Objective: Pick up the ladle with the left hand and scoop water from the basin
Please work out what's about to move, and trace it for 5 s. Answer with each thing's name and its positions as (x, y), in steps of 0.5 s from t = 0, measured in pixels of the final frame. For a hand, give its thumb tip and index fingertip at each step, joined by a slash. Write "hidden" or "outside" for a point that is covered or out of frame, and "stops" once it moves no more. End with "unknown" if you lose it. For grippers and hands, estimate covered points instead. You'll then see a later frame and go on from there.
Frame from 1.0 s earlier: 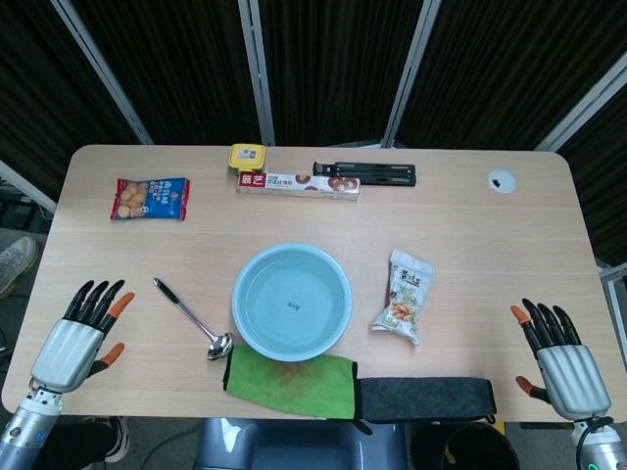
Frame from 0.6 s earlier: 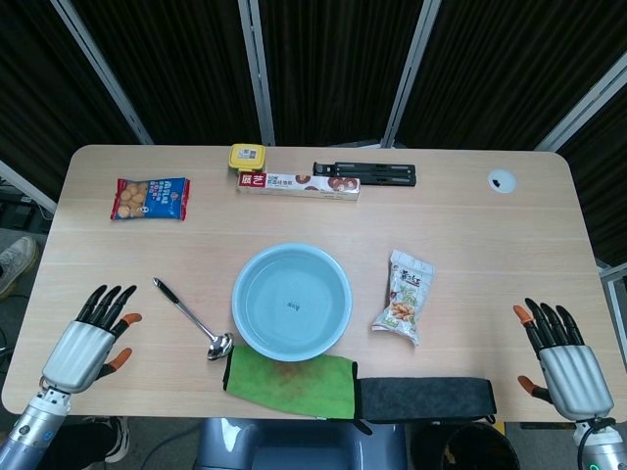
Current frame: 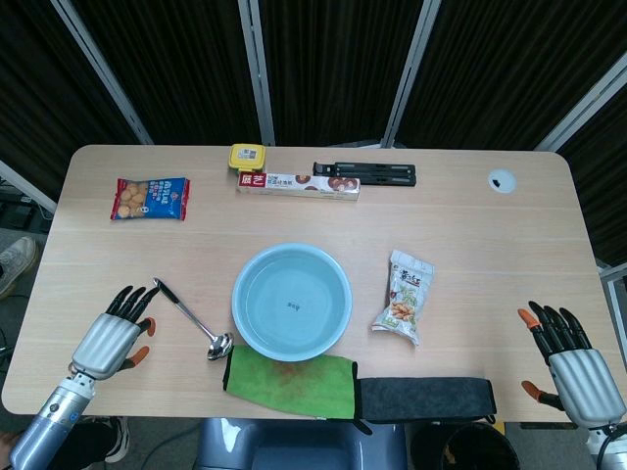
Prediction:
steel ladle with black handle: (196, 321) (196, 321) (196, 321) (197, 320) (198, 318) (192, 315) (176, 328) (193, 365) (214, 347) (240, 315) (261, 303)
left robot hand: (147, 349)/(151, 333) (154, 331)/(159, 317) (171, 318)/(176, 301) (186, 319)/(193, 303) (192, 316)/(196, 307) (186, 315)/(190, 306) (177, 331)/(178, 323) (187, 364)/(190, 355) (206, 347)/(209, 338) (233, 314)/(235, 306) (253, 302)/(255, 295)
right robot hand: (523, 383)/(519, 310) (523, 376)/(520, 304) (521, 371)/(518, 299) (520, 367)/(516, 295) (524, 364)/(525, 292) (522, 365)/(522, 293) (516, 368)/(513, 297) (517, 375)/(513, 302) (523, 375)/(524, 302) (528, 370)/(530, 296) (529, 367)/(530, 293)

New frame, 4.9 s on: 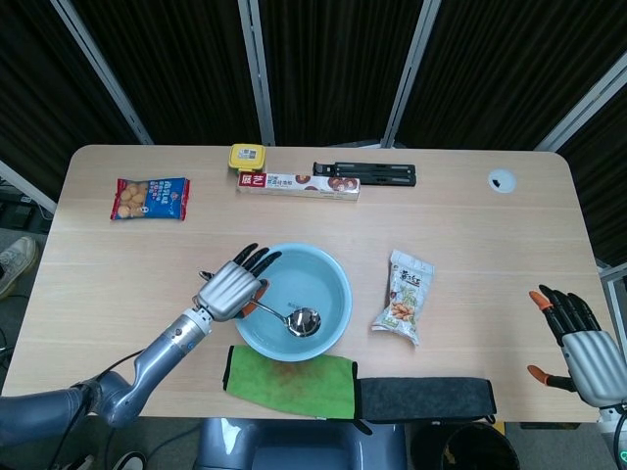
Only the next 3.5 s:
steel ladle with black handle: (263, 305) (253, 294) (241, 282) (234, 275) (236, 280) (238, 286) (251, 293) (260, 283)
left robot hand: (255, 305)/(257, 298) (245, 294)/(247, 287) (234, 283)/(237, 275) (227, 276)/(231, 267) (230, 281)/(234, 271) (232, 287)/(237, 277) (244, 294)/(249, 283) (251, 285)/(275, 252)

